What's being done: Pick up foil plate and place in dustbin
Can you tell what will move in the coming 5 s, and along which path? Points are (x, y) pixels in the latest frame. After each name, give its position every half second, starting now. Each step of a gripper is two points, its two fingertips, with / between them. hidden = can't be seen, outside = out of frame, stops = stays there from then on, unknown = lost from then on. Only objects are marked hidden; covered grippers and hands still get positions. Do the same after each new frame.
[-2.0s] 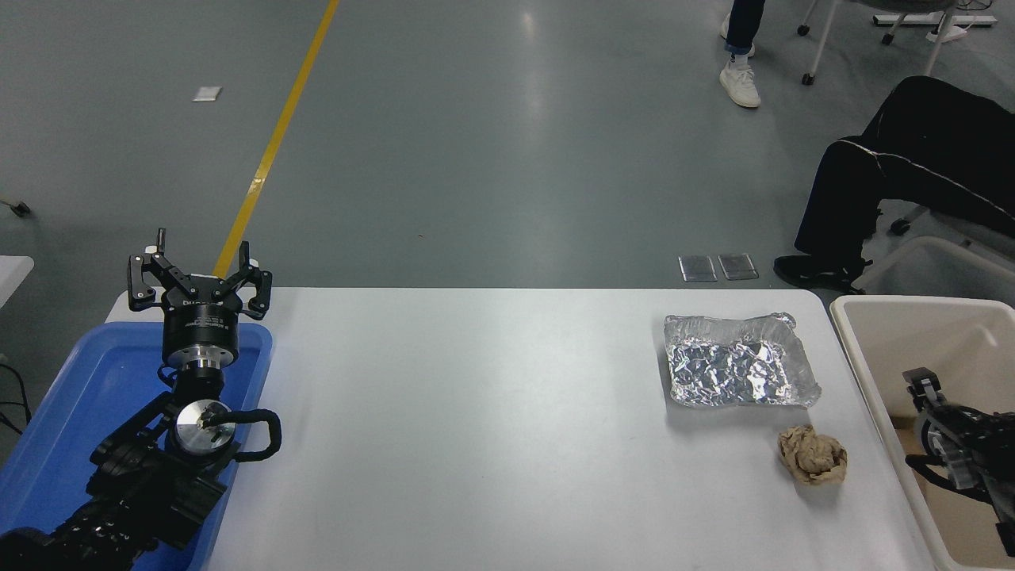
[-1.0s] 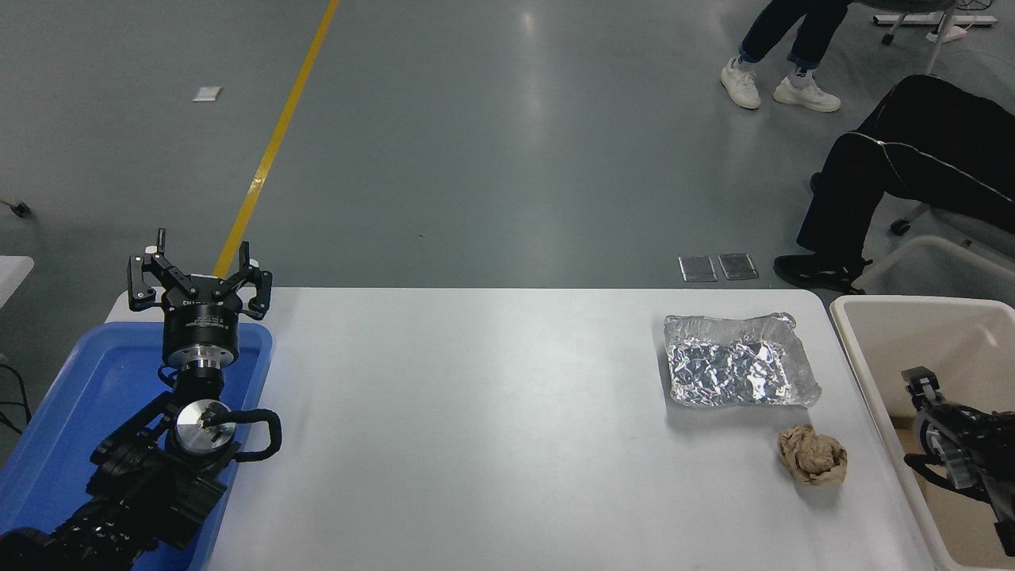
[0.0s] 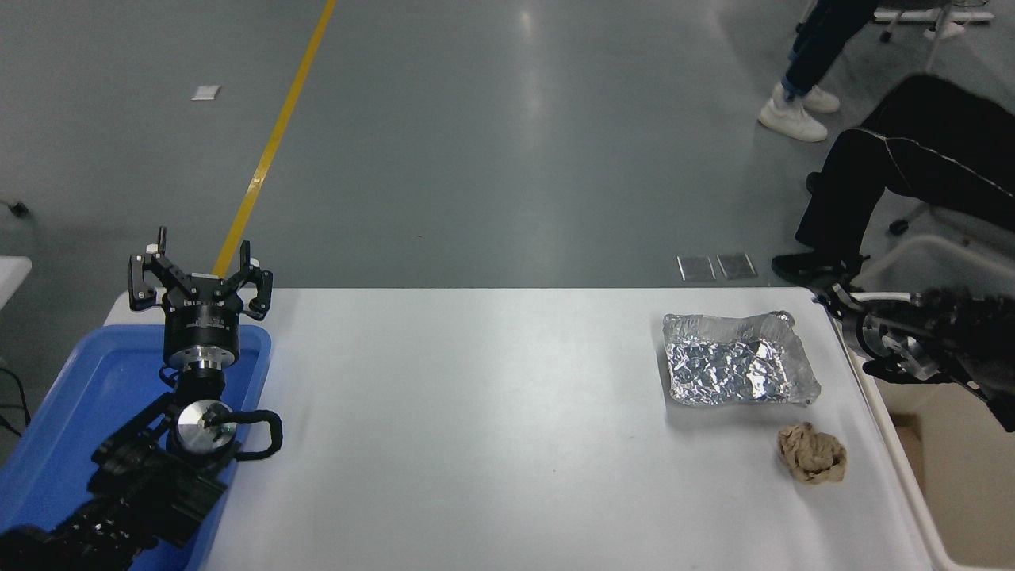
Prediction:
robot's right gripper: (833, 303)/(870, 354) (686, 316)/(749, 348) (648, 351)/(730, 371) (656, 312)/(742, 335) (691, 318)/(766, 356) (739, 321)/(794, 366) (777, 334)/(815, 388) (801, 326)/(840, 373) (778, 349)/(831, 377) (777, 363)/(828, 378) (787, 376)/(825, 384)

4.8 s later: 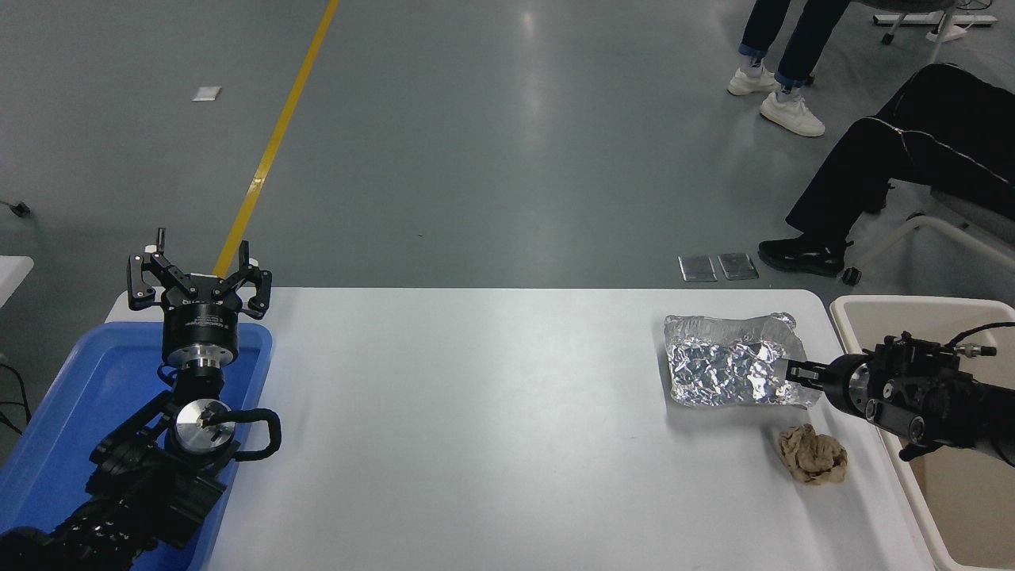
silver foil tray: (741, 360) (734, 358) (729, 349) (741, 336) (764, 318) (761, 304) (762, 297) (855, 314) (925, 353) hidden hidden
robot's right gripper: (788, 367)/(833, 378) (800, 384)/(800, 384) (798, 372)/(798, 372) (818, 348)/(818, 348) (869, 328)/(869, 328) (849, 337)/(849, 337) (855, 340)/(855, 340) (937, 346)/(937, 346) outside (1001, 419)/outside (987, 405)/outside

